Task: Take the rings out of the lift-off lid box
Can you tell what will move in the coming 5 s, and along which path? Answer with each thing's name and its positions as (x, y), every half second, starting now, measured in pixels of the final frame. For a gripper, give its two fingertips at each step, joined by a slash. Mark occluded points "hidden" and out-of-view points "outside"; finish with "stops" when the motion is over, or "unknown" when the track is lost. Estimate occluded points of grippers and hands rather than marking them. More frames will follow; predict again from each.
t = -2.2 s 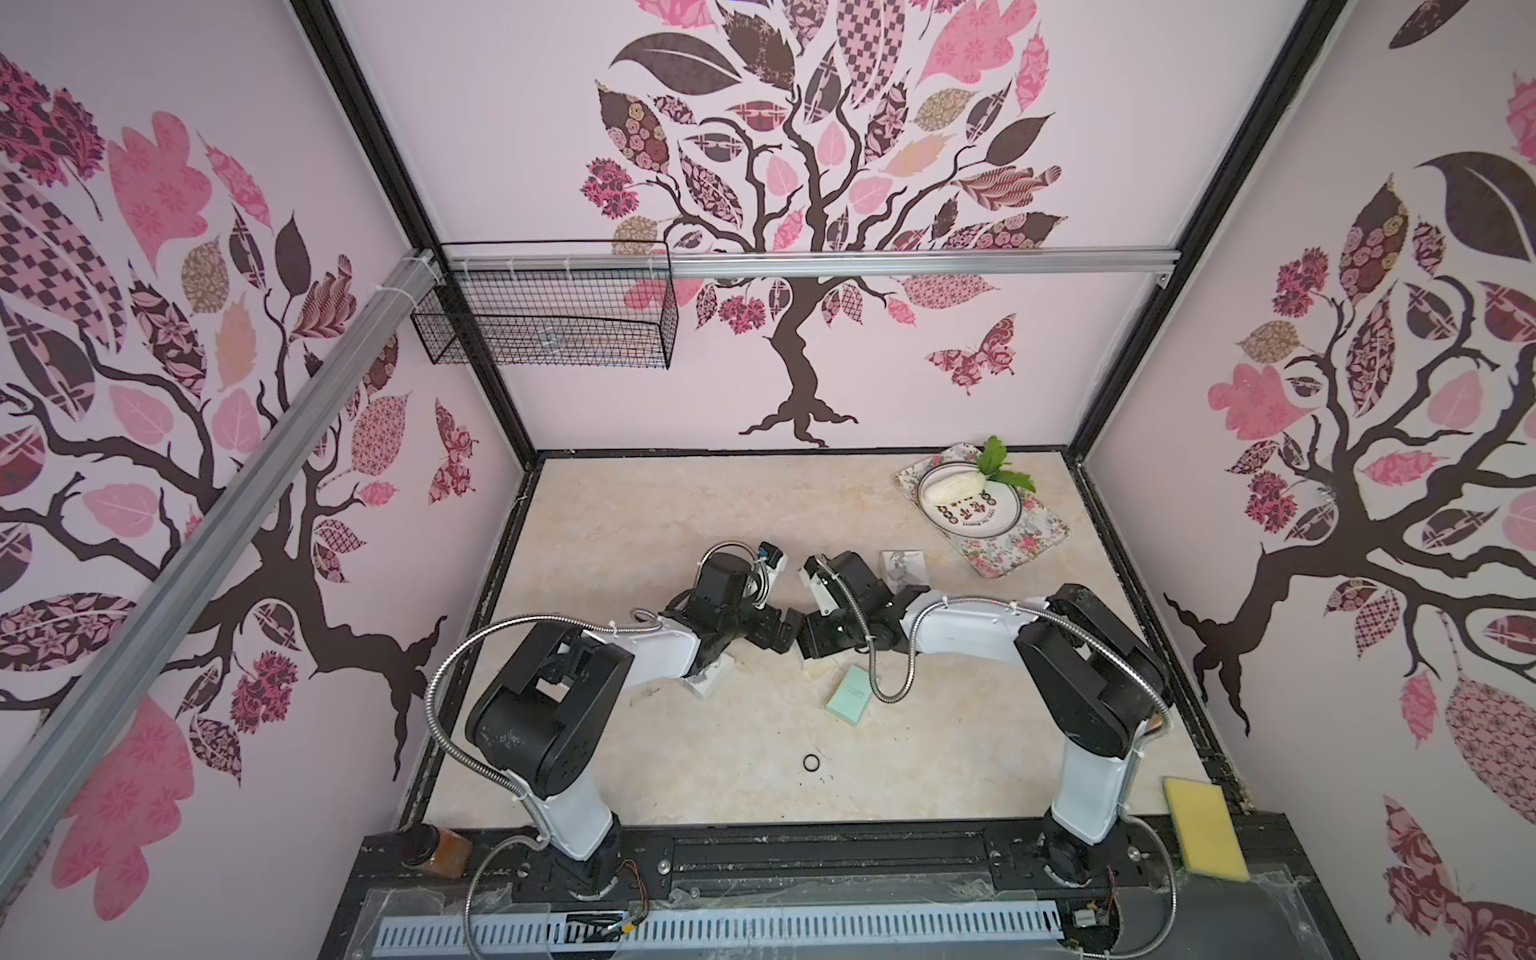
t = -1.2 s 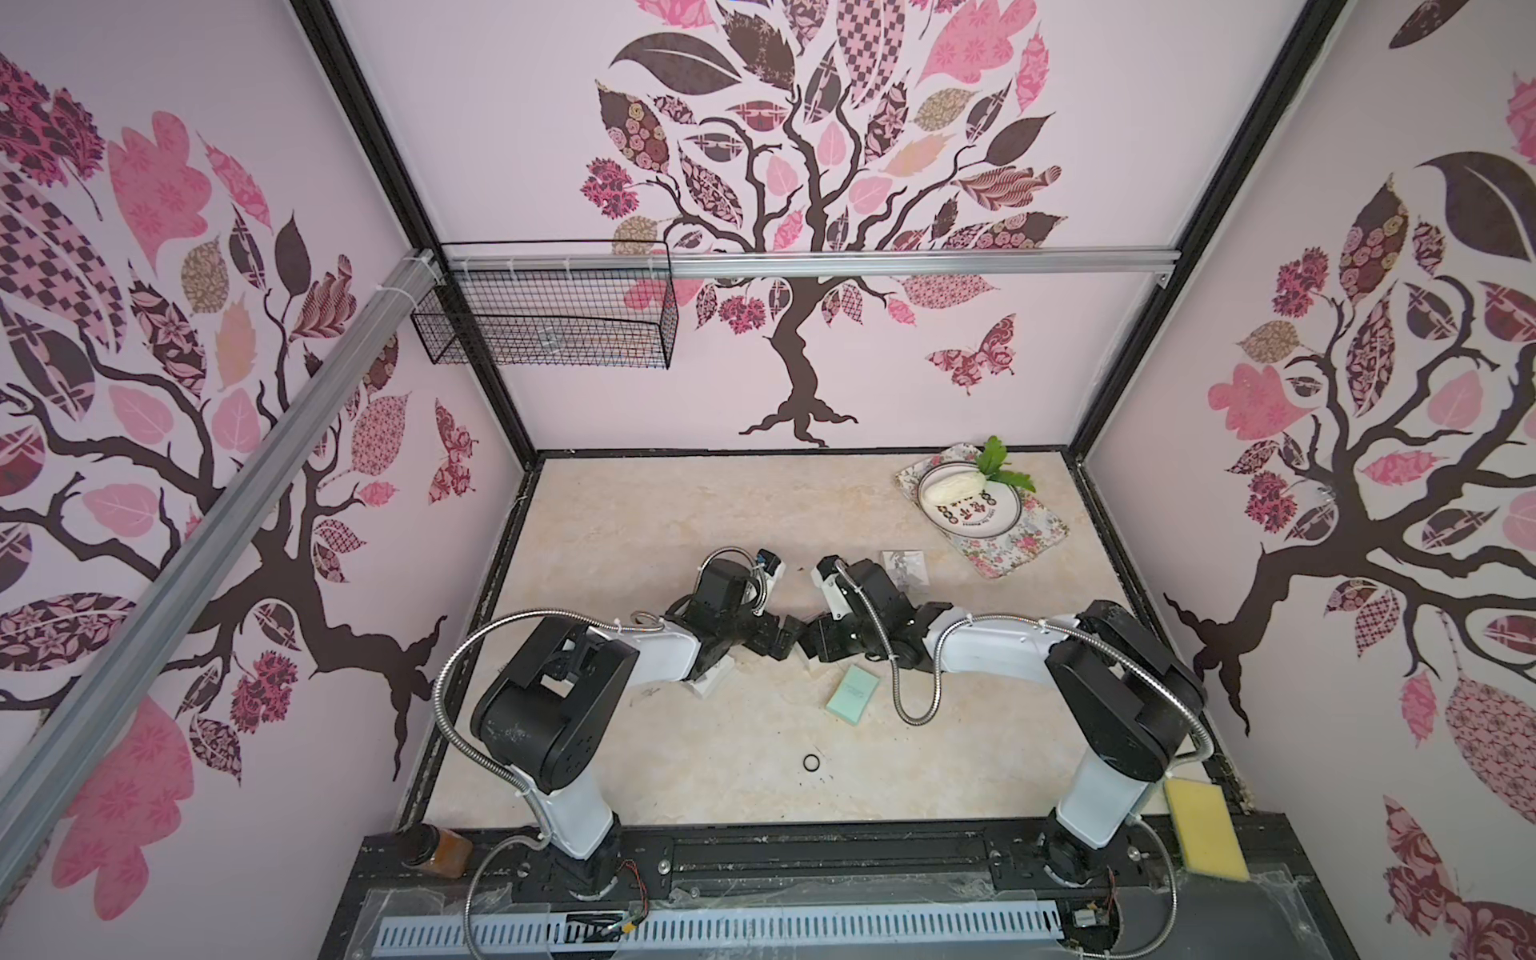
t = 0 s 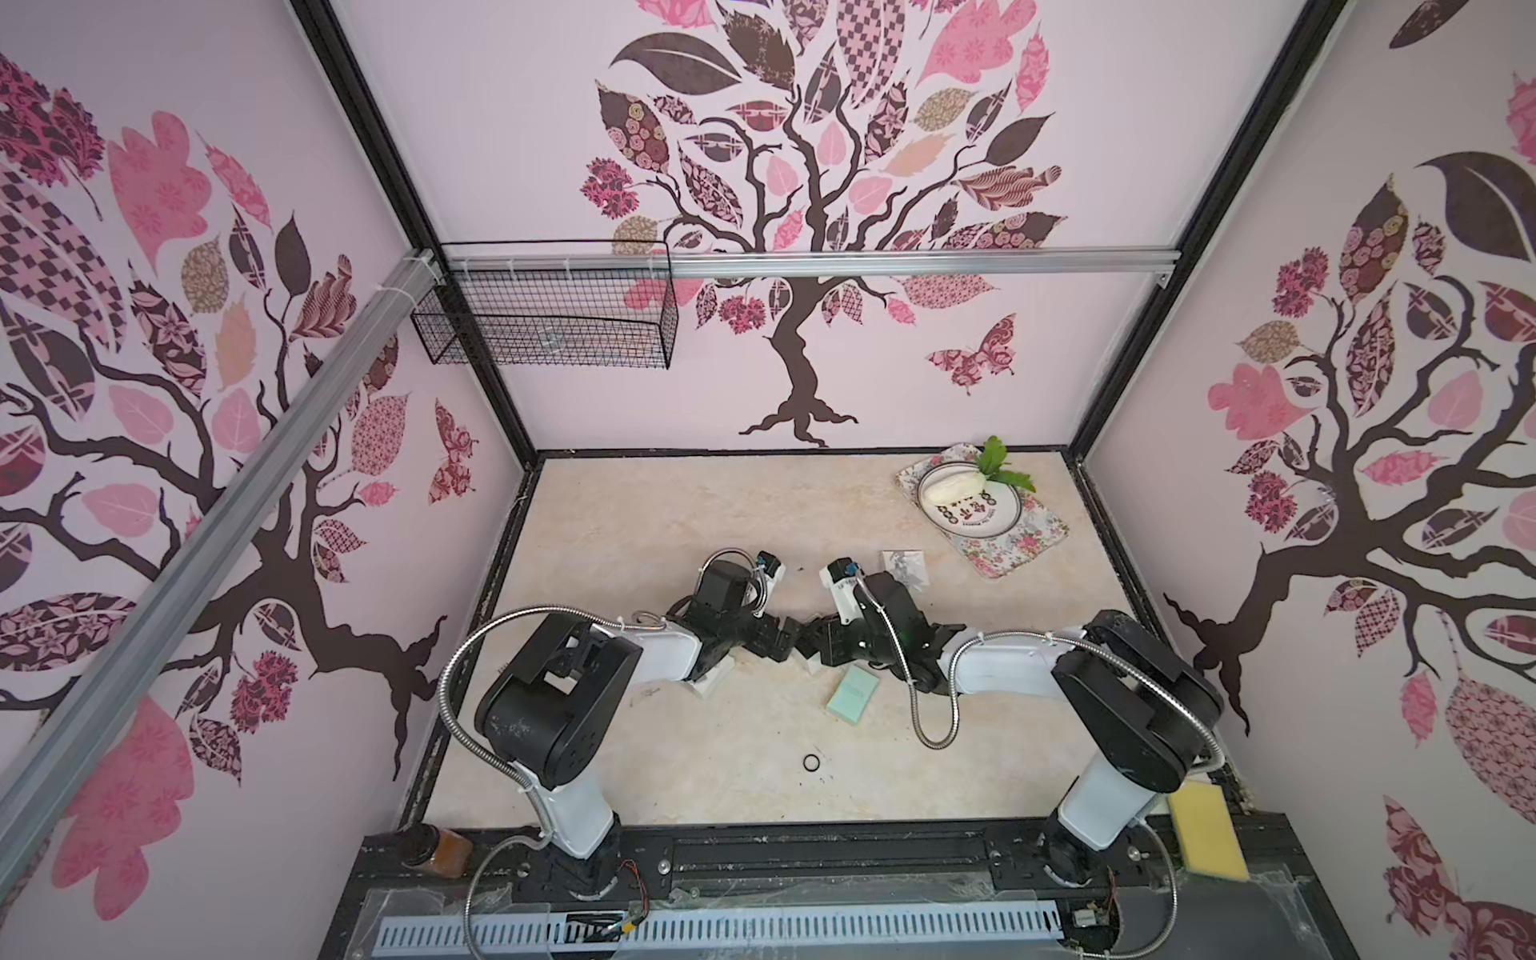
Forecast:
right gripper: (802, 636)/(806, 650) (803, 637)/(806, 650) (804, 638)/(806, 650) (812, 642)/(814, 652) (812, 641)/(814, 651) (811, 638)/(814, 648) (813, 634)/(815, 644) (825, 635)/(827, 643) (842, 678)/(844, 685) (855, 752)/(858, 759) (844, 759)/(848, 766)

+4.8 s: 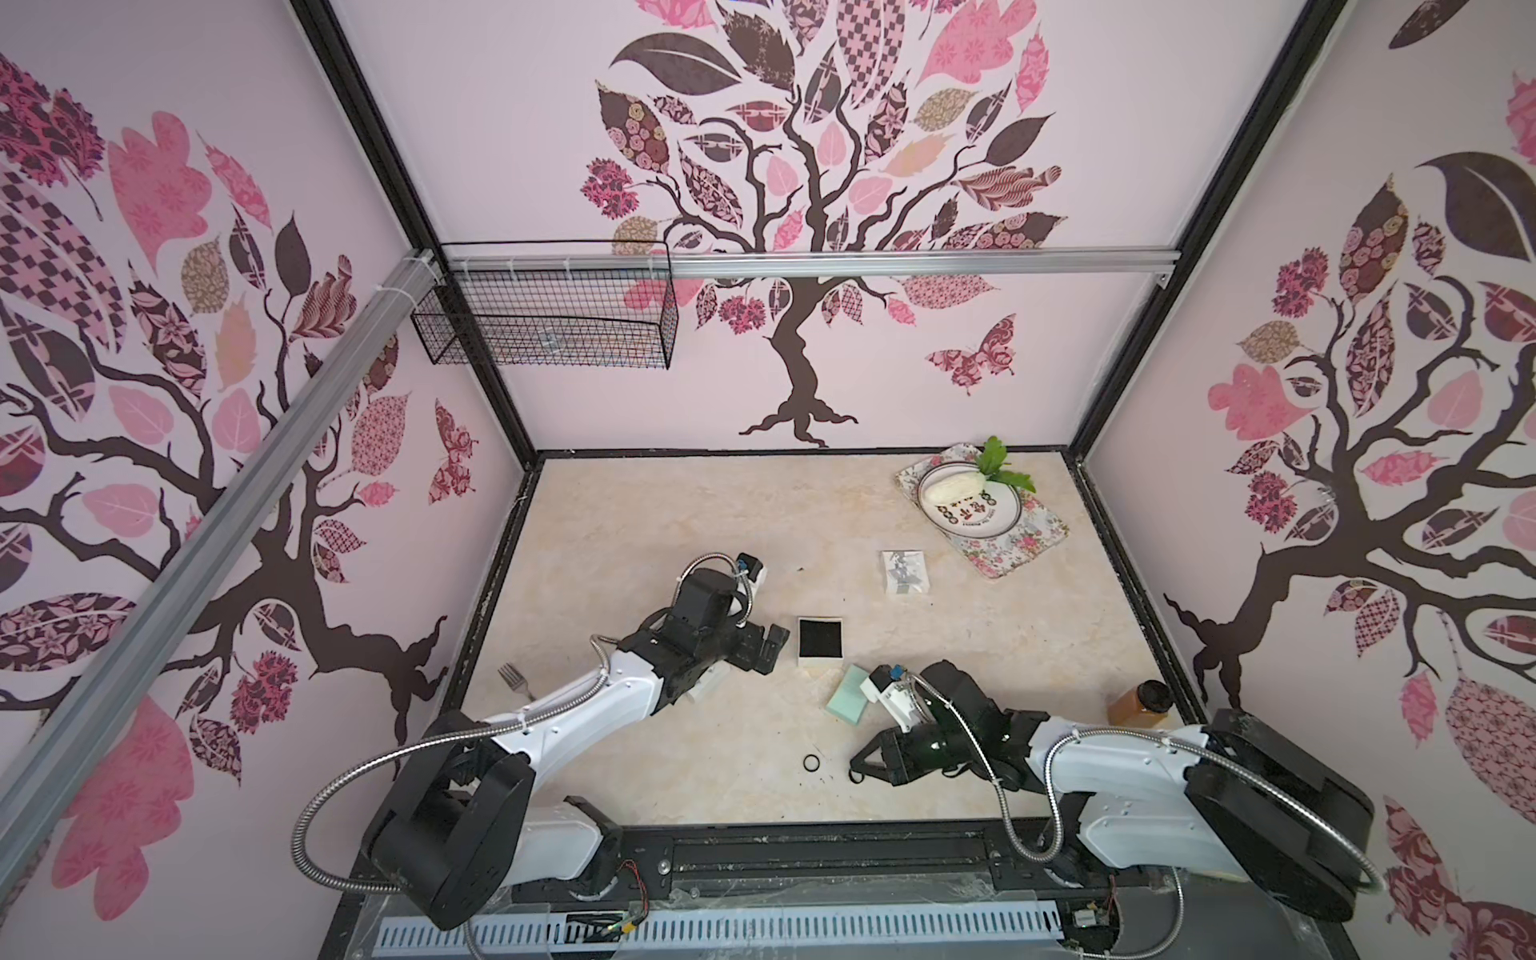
white box lid with bow: (905, 571) (905, 571) (905, 571) (905, 571) (905, 571) (905, 571) (900, 577) (891, 588) (881, 599) (859, 616) (836, 634)
left gripper: (787, 631)/(768, 674) (790, 631)/(771, 674) (792, 631)/(773, 674) (792, 629)/(771, 672) (790, 631)/(762, 678) (794, 654)/(755, 702) stops
right gripper: (850, 761)/(854, 768) (838, 756)/(841, 763) (833, 751)/(838, 761) (824, 738)/(865, 761) (871, 593)/(886, 618) (876, 549)/(882, 578) (869, 550)/(874, 581) (861, 564)/(867, 593) (853, 577)/(860, 606) (833, 595)/(838, 625) (812, 612)/(815, 643)

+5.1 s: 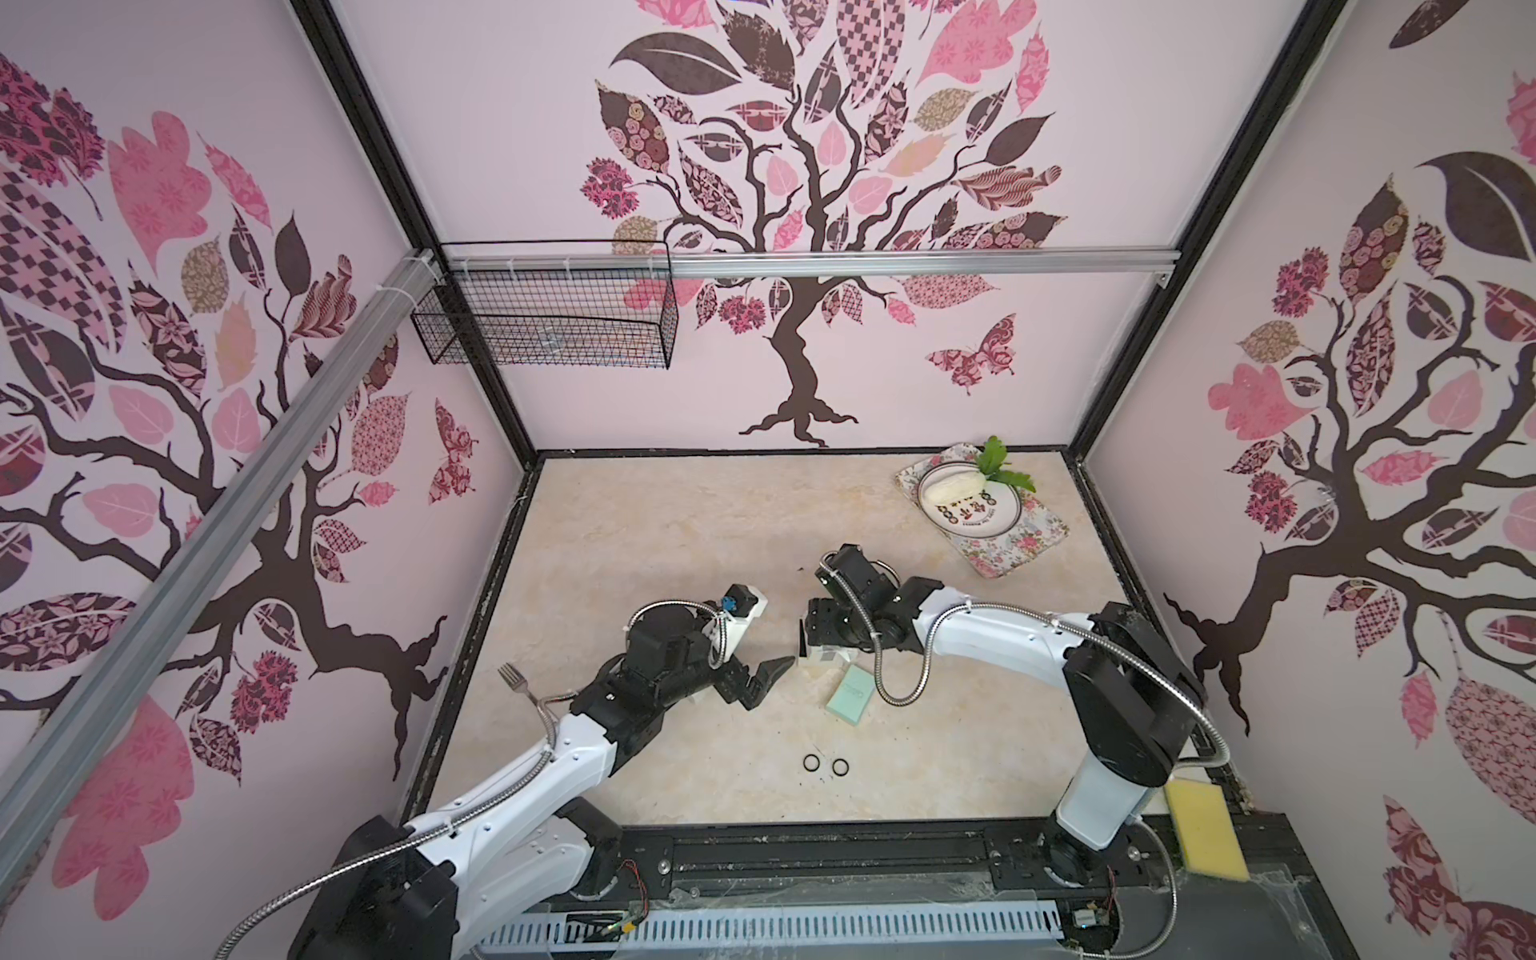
left gripper: (794, 658)/(751, 708) (794, 658)/(751, 708) (794, 658)/(751, 708) (794, 658)/(751, 708) (794, 658)/(751, 708) (792, 660)/(749, 710) (791, 659)/(749, 710) (793, 645)/(760, 693) (801, 627)/(781, 669) stops
right gripper: (806, 617)/(809, 648) (802, 615)/(804, 646) (798, 614)/(801, 645) (796, 612)/(798, 644) (792, 614)/(794, 646) (789, 615)/(794, 647) (790, 618)/(795, 649) (813, 613)/(820, 645) (833, 613)/(844, 644) stops

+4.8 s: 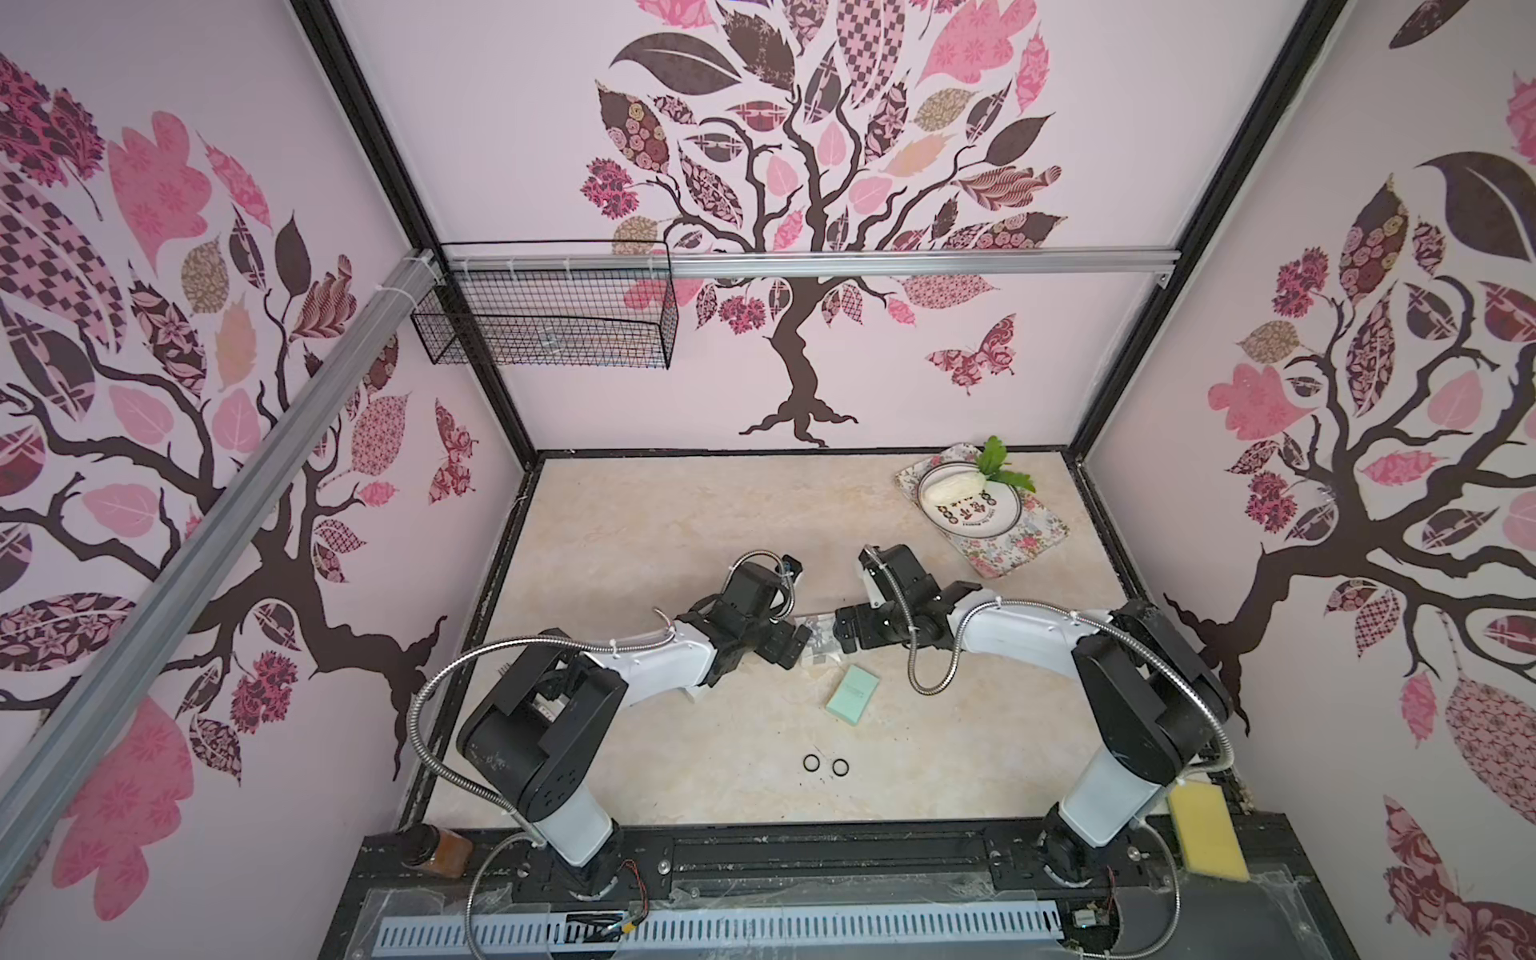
white box lid with bow: (821, 636) (823, 638) (823, 641) (821, 643) (822, 643) (823, 643) (823, 643) (825, 641) (848, 616) (910, 532) (895, 527)
left gripper: (809, 629)/(792, 667) (804, 626)/(785, 667) (780, 648)/(749, 703) (785, 663)/(749, 718) stops
right gripper: (835, 622)/(842, 653) (835, 614)/(845, 646) (792, 614)/(804, 646) (792, 624)/(804, 658) (792, 623)/(804, 658) (792, 622)/(804, 658) (793, 623)/(805, 658) (796, 622)/(808, 656) (820, 594)/(828, 630) (888, 510)/(891, 544) (873, 503)/(875, 535)

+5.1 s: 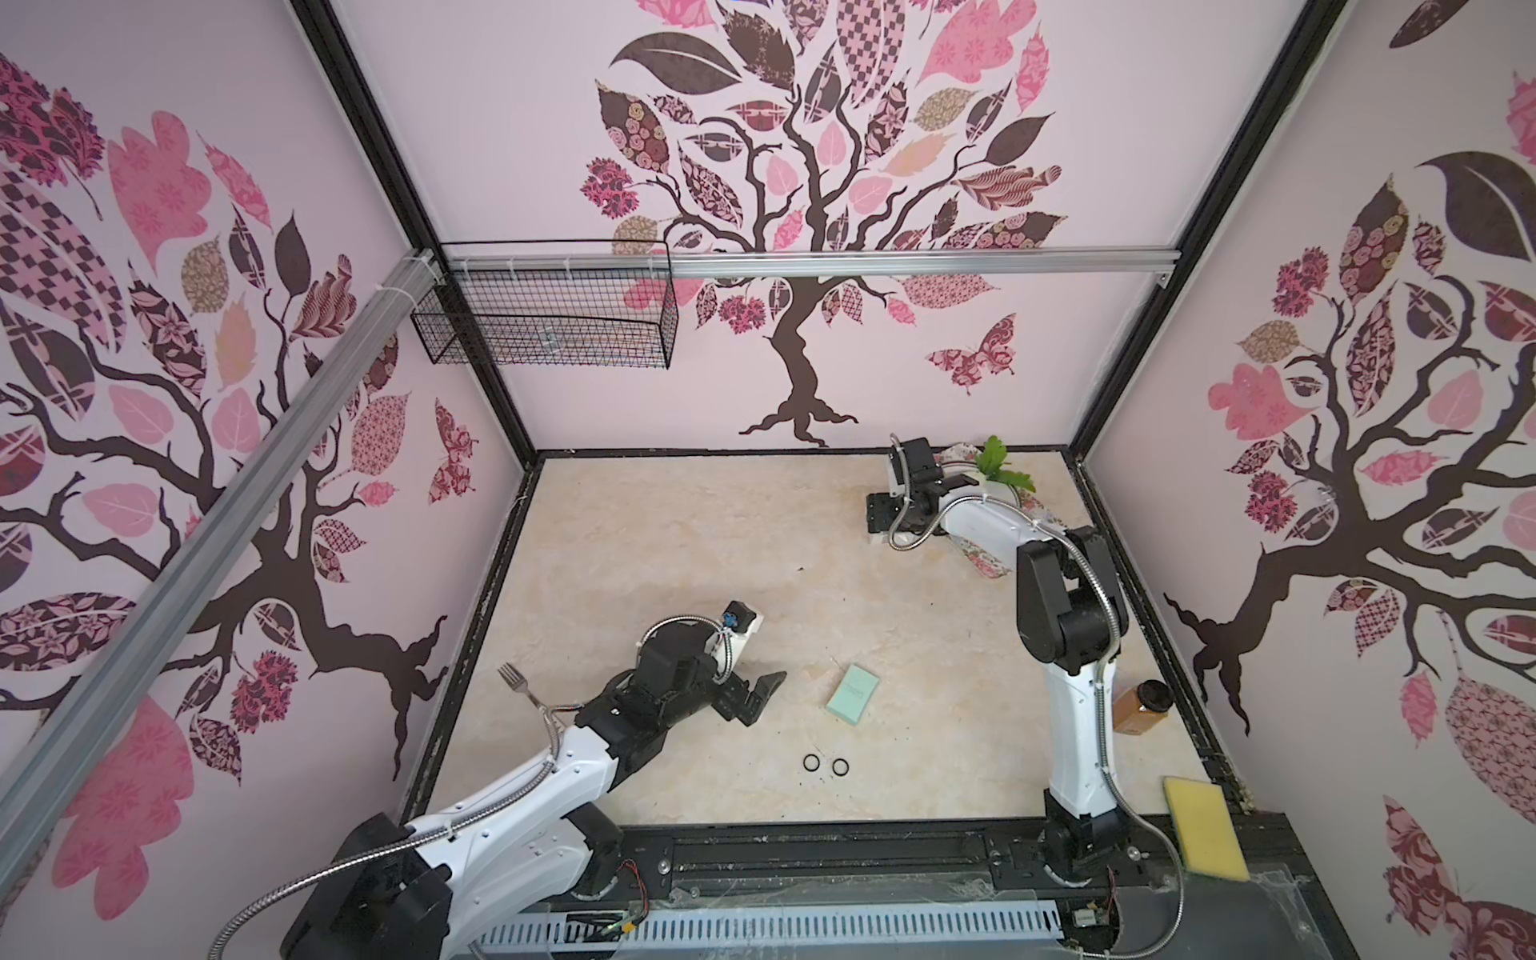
mint green box: (852, 694) (852, 694) (852, 694) (852, 694) (852, 694) (852, 694) (854, 693) (856, 692) (856, 692) (865, 660) (857, 638)
right gripper: (869, 502)/(871, 533) (863, 506)/(865, 539) (869, 487)/(871, 518) (852, 636)/(859, 670) (833, 670)/(835, 703) (829, 677)/(833, 713) (836, 675)/(839, 711) (836, 673)/(840, 709) (837, 674)/(843, 710) (851, 648)/(862, 680) (851, 633)/(871, 659)

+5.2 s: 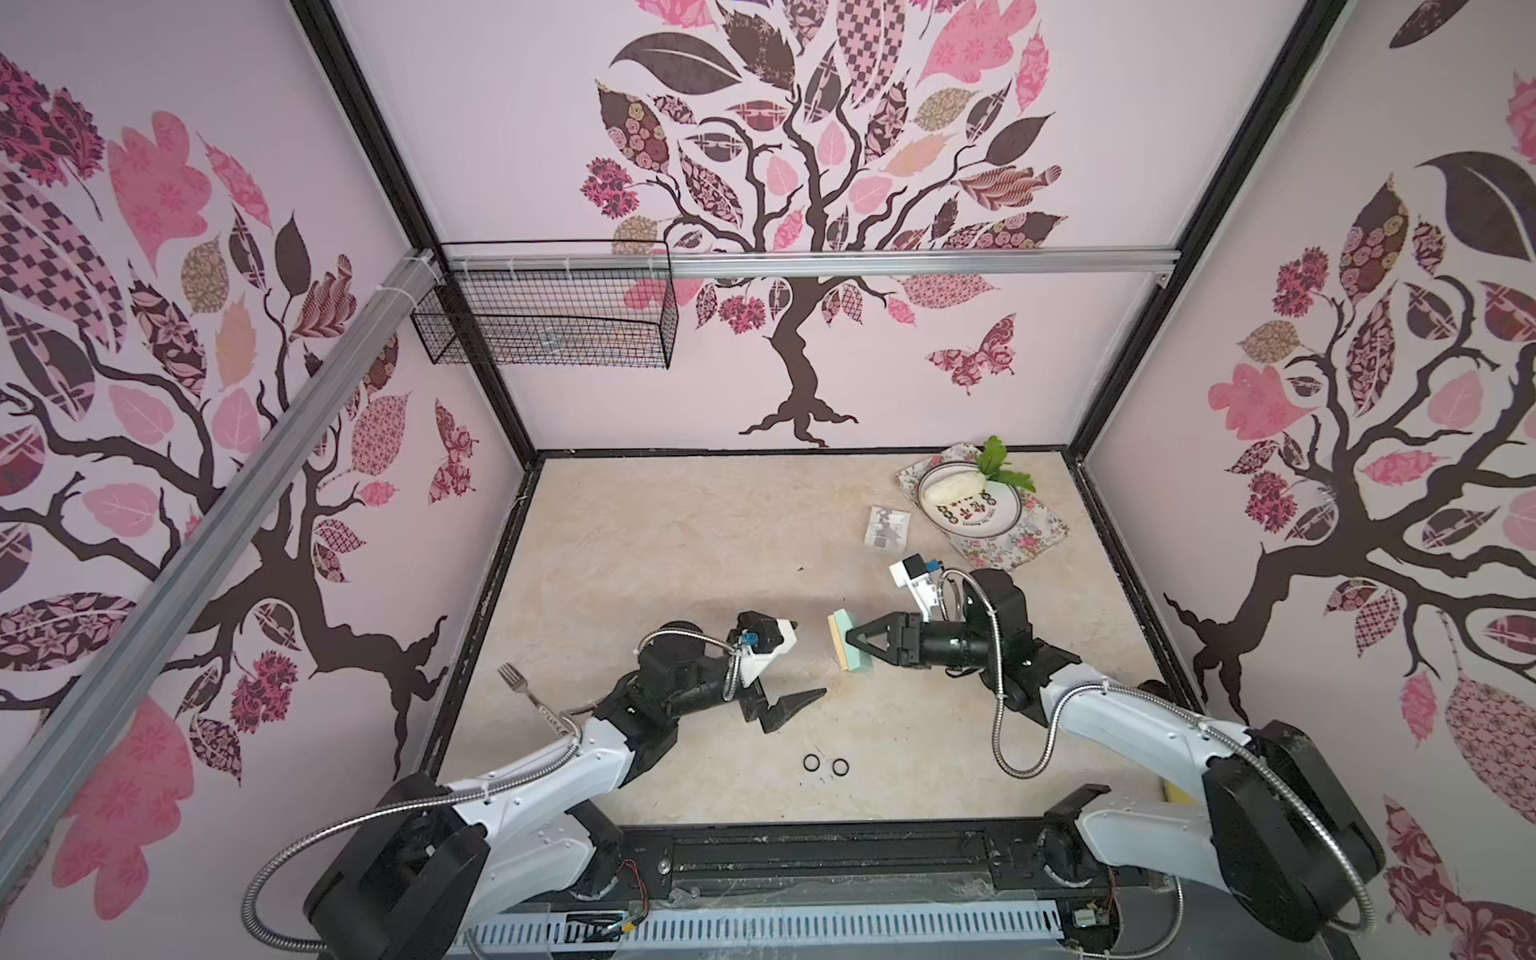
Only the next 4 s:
left gripper: (826, 691)/(770, 730) (842, 689)/(785, 725) (845, 682)/(790, 718) stops

